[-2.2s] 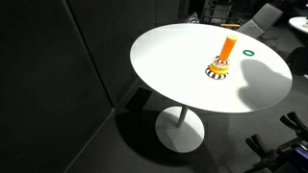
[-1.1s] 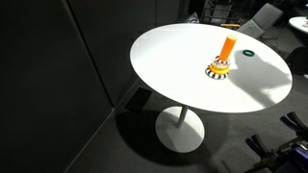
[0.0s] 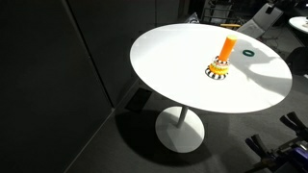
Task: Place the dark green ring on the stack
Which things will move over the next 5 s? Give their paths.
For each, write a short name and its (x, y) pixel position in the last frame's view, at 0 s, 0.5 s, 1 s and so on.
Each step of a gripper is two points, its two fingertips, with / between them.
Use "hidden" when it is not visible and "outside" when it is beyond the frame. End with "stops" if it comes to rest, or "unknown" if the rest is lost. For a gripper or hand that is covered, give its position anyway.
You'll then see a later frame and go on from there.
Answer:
gripper: (285, 13)/(268, 14) (285, 13)/(267, 14) (284, 14)/(267, 15) (276, 22)/(259, 23) (266, 33)/(250, 35) (264, 39)/(249, 42) (262, 45)/(247, 47) (259, 48)/(245, 50) (256, 50)/(243, 52) (255, 51)/(241, 53) (252, 52)/(242, 54)

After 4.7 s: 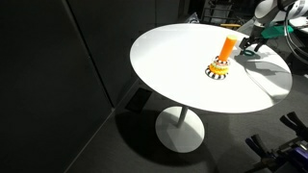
dark green ring: (248, 53) (248, 52) (249, 47) (250, 36) (255, 29) (258, 26) (260, 25) (261, 24) (260, 24) (255, 26) (250, 29)
gripper: (255, 52)/(241, 54) (252, 52)/(242, 53) (252, 47)/(242, 48) (254, 35)/(243, 37) (258, 27)/(247, 29) (262, 24)/(251, 26) (262, 25)/(251, 26) (262, 23)/(251, 24) (262, 23)/(251, 25) (257, 25)/(247, 27) (250, 27)/(240, 29)

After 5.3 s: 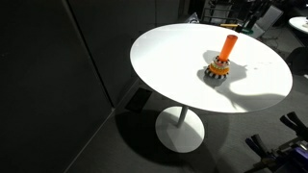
dark green ring: (246, 31) (242, 33) (238, 34) (239, 35) stops
gripper: (247, 30)/(237, 32) (242, 33)/(233, 35) (239, 33)/(230, 36) (240, 32)/(231, 36) (242, 34)/(233, 38) stops

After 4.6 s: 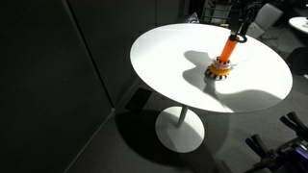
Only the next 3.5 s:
dark green ring: (240, 38) (239, 36) (238, 34) (236, 37) (234, 39) (230, 47) (224, 59) (224, 59)
gripper: (242, 36)/(232, 40) (241, 35)/(231, 39) (241, 33)/(231, 36) (239, 34)/(229, 38) (237, 37)/(227, 40) (238, 37)/(226, 41) (240, 33)/(226, 37) (242, 23)/(228, 27)

